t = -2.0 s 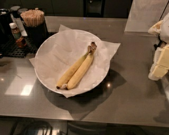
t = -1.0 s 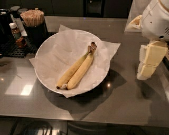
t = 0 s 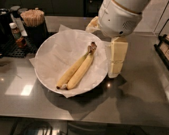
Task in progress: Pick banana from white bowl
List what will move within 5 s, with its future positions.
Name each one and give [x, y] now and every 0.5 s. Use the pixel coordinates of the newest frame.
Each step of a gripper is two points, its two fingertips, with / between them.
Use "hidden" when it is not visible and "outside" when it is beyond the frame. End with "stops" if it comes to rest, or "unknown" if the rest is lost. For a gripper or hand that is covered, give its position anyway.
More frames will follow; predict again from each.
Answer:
robot gripper: [87, 31]/[112, 76] [84, 34]/[106, 75] [81, 37]/[99, 73] [79, 39]/[95, 71] [80, 39]/[93, 68] [82, 42]/[91, 64] [84, 51]/[87, 56] [84, 50]/[88, 57] [83, 48]/[88, 60] [85, 44]/[90, 56] [90, 42]/[92, 50]

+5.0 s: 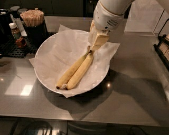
robot gripper: [90, 42]/[92, 50] [96, 33]/[99, 42] [92, 33]/[96, 45] [87, 39]/[91, 50] [84, 41]/[89, 52] [86, 42]/[90, 53] [88, 43]/[91, 54] [90, 44]/[94, 54] [93, 45]/[96, 54] [95, 49]/[97, 54] [96, 50]/[98, 55]

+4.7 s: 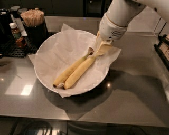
yellow banana: [81, 71] [82, 70] [85, 66] [90, 57] [86, 62] [80, 69] stops
robot gripper: [96, 50]/[97, 55] [96, 50]/[98, 54] [95, 44]/[97, 48] [90, 34]/[93, 37] [84, 27]/[86, 30] [80, 24]/[83, 27] [81, 26]/[83, 28] [80, 32]/[83, 34] [80, 39]/[83, 41] [80, 42]/[83, 45] [82, 43]/[84, 45]

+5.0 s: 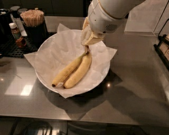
robot gripper: [82, 43]/[84, 45] [80, 43]/[83, 46] [79, 43]/[82, 47] [78, 42]/[82, 53] [79, 37]/[87, 63] [82, 38]/[89, 65] [84, 45]/[87, 58] [85, 48]/[87, 51] [86, 44]/[88, 51] [86, 38]/[89, 56] [85, 31]/[92, 66]

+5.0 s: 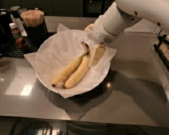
yellow banana: [80, 69] [80, 70] [80, 70] [80, 71] [79, 71] [79, 71] [79, 71] [78, 72] [77, 75] [76, 76] [75, 76]
yellow banana with green stem: [69, 69] [69, 69] [68, 69] [68, 69] [67, 70] [67, 70] [67, 70] [67, 70] [65, 71] stops
white paper liner: [70, 61] [70, 62] [70, 62] [69, 62] [68, 62] [68, 62] [68, 62] [68, 62] [67, 62] stops
robot gripper: [85, 31]/[92, 66] [85, 37]/[90, 62] [84, 43]/[87, 58] [84, 47]/[86, 55] [84, 48]/[87, 60] [85, 36]/[90, 67] [85, 38]/[89, 66] [84, 45]/[86, 62] [85, 49]/[86, 59] [85, 51]/[86, 61] [85, 51]/[87, 65]

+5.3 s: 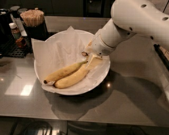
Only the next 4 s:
yellow banana with green stem: [64, 72] [64, 72] [64, 71] [65, 71] [69, 67] [72, 62] [75, 54] stops
white paper liner: [66, 62] [66, 62] [67, 64] [67, 65] [66, 66] [66, 67] stops
robot gripper: [85, 51]/[87, 69] [85, 51]/[86, 66] [88, 55]/[88, 62] [89, 55]/[89, 62] [86, 48]/[87, 55] [81, 39]/[82, 45] [74, 28]/[76, 34] [75, 30]/[76, 36] [75, 30]/[76, 36]

